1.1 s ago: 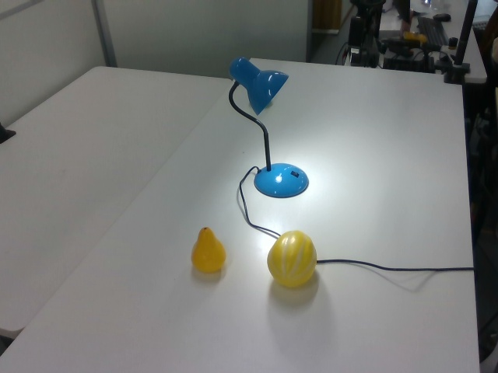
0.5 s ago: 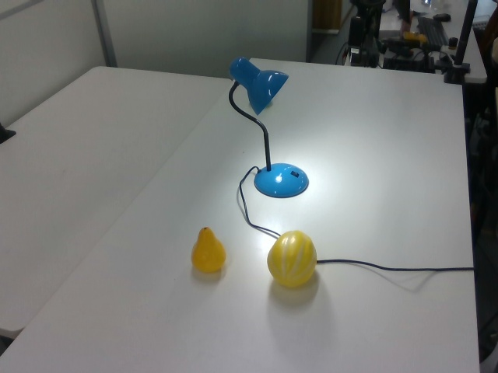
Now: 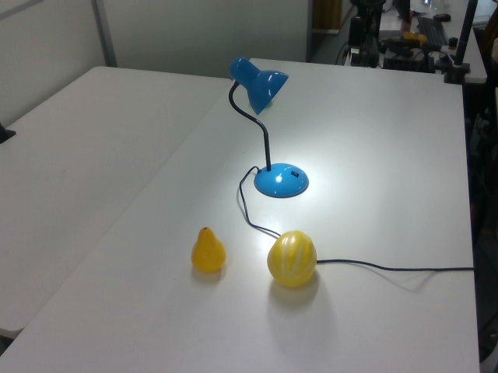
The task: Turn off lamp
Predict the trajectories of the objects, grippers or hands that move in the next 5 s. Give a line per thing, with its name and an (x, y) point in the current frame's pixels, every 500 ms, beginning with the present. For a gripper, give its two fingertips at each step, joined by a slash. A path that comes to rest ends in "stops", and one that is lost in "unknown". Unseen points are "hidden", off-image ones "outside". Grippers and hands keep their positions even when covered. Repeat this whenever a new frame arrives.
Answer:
gripper: (369, 48)/(357, 63) (368, 49)/(357, 64) (364, 60)/(360, 65) (361, 69)/(360, 70) (339, 112)/(339, 112) (317, 151)/(317, 151) (304, 170)/(304, 170) (302, 175)/(302, 175) (298, 174)/(298, 174) (298, 177)/(298, 177) (301, 178)/(301, 178)

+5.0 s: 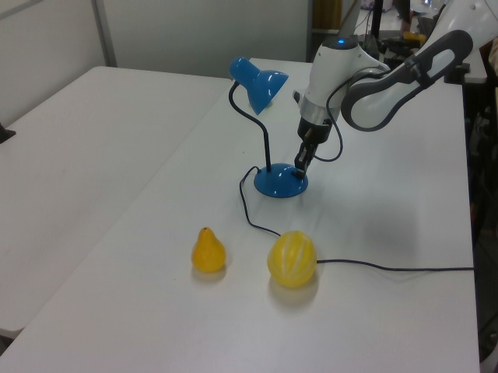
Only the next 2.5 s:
gripper: (300, 178)/(300, 178) (321, 155)/(321, 155) (349, 104)/(349, 105) (360, 72)/(358, 75) (366, 58)/(353, 73) (367, 52)/(354, 67)

